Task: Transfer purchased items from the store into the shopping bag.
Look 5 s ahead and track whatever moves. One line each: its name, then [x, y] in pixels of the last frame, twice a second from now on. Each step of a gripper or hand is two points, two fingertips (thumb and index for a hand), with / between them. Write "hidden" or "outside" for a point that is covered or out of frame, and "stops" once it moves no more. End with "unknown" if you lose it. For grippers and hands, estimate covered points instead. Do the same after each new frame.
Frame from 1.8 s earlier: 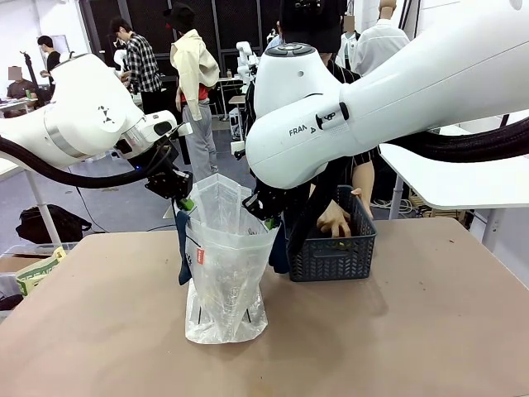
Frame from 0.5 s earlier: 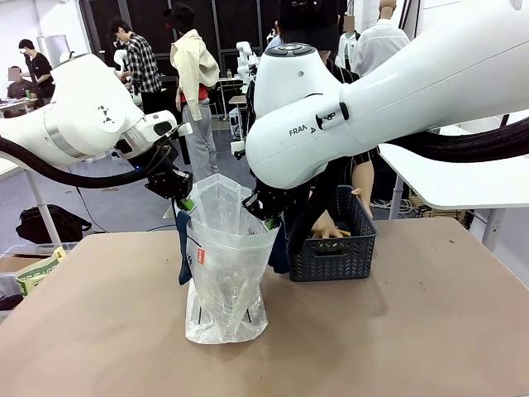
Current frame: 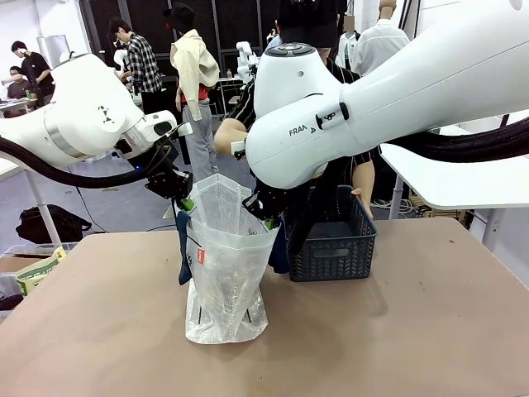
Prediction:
small yellow item: hidden [236, 178] [229, 274] stops
hand on the left: outside [245, 179]/[238, 184] [243, 203]/[224, 215] [286, 219]/[274, 228] [319, 232]/[313, 239] [317, 232]/[311, 239] outside outside outside outside [238, 203]/[220, 213]

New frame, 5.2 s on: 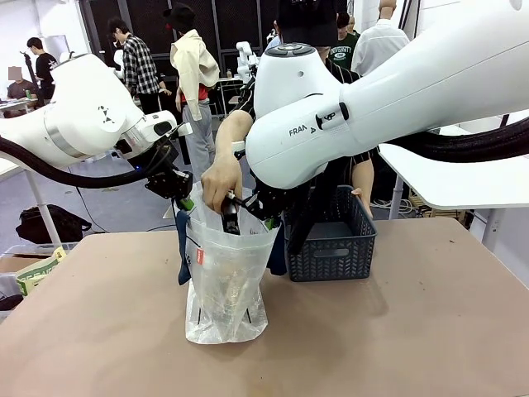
translucent shopping bag with blue handles: [226, 263] [226, 263] [227, 263] [227, 262] [226, 261] [224, 261] [222, 259] [221, 258] stops
dark gray plastic basket: [329, 235] [329, 235] [329, 235] [329, 235] [326, 230] [330, 210] [353, 191] [376, 173] [398, 154] [426, 153] [450, 156]
slim black item: [231, 218] [226, 286] [226, 286] [226, 286] [224, 286] hidden hidden hidden hidden hidden hidden
hand on the left: [238, 203]/[220, 213] [246, 201]/[223, 227] [256, 186]/[249, 199] [276, 204]/[273, 221] [282, 211]/[282, 228] [289, 179]/[290, 202] [307, 161]/[314, 179] [335, 151]/[348, 164] [366, 142]/[384, 151] [399, 142]/[424, 150] [427, 143]/[447, 154]
hand on the right: [351, 192]/[372, 218] [351, 192]/[372, 218] [352, 191]/[370, 217] [352, 189]/[365, 213] [348, 185]/[359, 206] [339, 165]/[353, 179] outside outside outside [392, 131]/[405, 140] [406, 134]/[420, 144]
robot's left gripper: [190, 208]/[190, 208] [190, 208]/[190, 208] [190, 208]/[190, 208] [202, 205]/[201, 205] [210, 200]/[210, 201] [218, 197]/[217, 198] [220, 193]/[220, 193] [222, 193]/[222, 194] [220, 192]/[219, 193] [217, 183]/[216, 189] [220, 178]/[219, 189]
robot's right gripper: [270, 226]/[269, 226] [270, 226]/[269, 226] [270, 226]/[269, 226] [261, 223]/[260, 223] [244, 217]/[244, 218] [227, 215]/[226, 215] [219, 217]/[218, 218] [209, 218]/[209, 219] [205, 223]/[205, 224] [202, 224]/[202, 224] [197, 227]/[197, 228]

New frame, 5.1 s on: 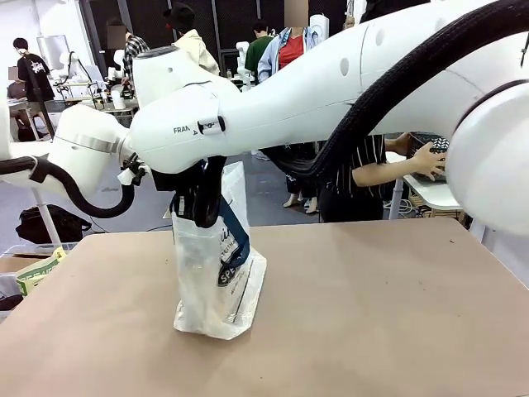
dark gray plastic basket: [455, 156] [461, 158] [466, 159] stops
hand on the left: [432, 143]/[450, 155] [435, 150]/[454, 162] [437, 154]/[457, 167] stops
hand on the right: [409, 135]/[423, 145] [414, 139]/[427, 150] [418, 142]/[429, 153] [419, 142]/[430, 154] [419, 141]/[429, 152] [417, 139]/[426, 149] [416, 137]/[423, 145] outside outside outside [407, 117]/[408, 137]
robot's left gripper: [223, 177]/[223, 188] [227, 179]/[226, 190] [233, 186]/[229, 195] [237, 194]/[234, 198] [236, 197]/[236, 197] [236, 196]/[236, 197] [236, 196]/[236, 196] [236, 195]/[235, 195] [234, 194]/[234, 194] stops
robot's right gripper: [195, 228]/[195, 229] [193, 228]/[193, 228] [191, 228]/[191, 229] [189, 228]/[188, 229] [188, 228]/[188, 229] [187, 228]/[187, 228] [186, 223]/[183, 232] [191, 207]/[183, 231] [204, 198]/[191, 228] [232, 177]/[215, 208] [303, 152]/[275, 175]

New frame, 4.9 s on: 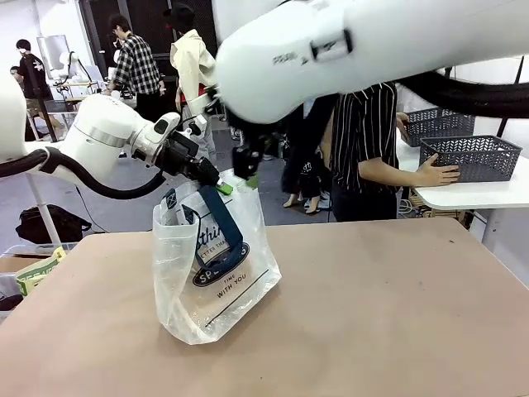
translucent shopping bag with blue handles: [212, 259] [212, 258] [211, 256] [213, 257] [192, 249] [142, 260] [92, 271] [61, 278] [57, 279] stops
hand on the right: [407, 117]/[408, 137] outside [415, 132]/[414, 151] [411, 151]/[414, 159] [407, 157]/[412, 166] [407, 157]/[412, 166] [407, 157]/[412, 166] [407, 157]/[412, 166] outside outside outside
robot's left gripper: [231, 193]/[231, 193] [232, 193]/[231, 193] [231, 193]/[231, 193] [231, 195]/[231, 195] [205, 185]/[205, 185] [129, 188]/[129, 188] [67, 200]/[66, 200] [62, 202]/[55, 202] [62, 188]/[37, 189] [75, 138]/[23, 130] [181, 116]/[144, 99]
robot's right gripper: [282, 156]/[257, 182] [395, 157]/[360, 167] [460, 187]/[419, 187] stops

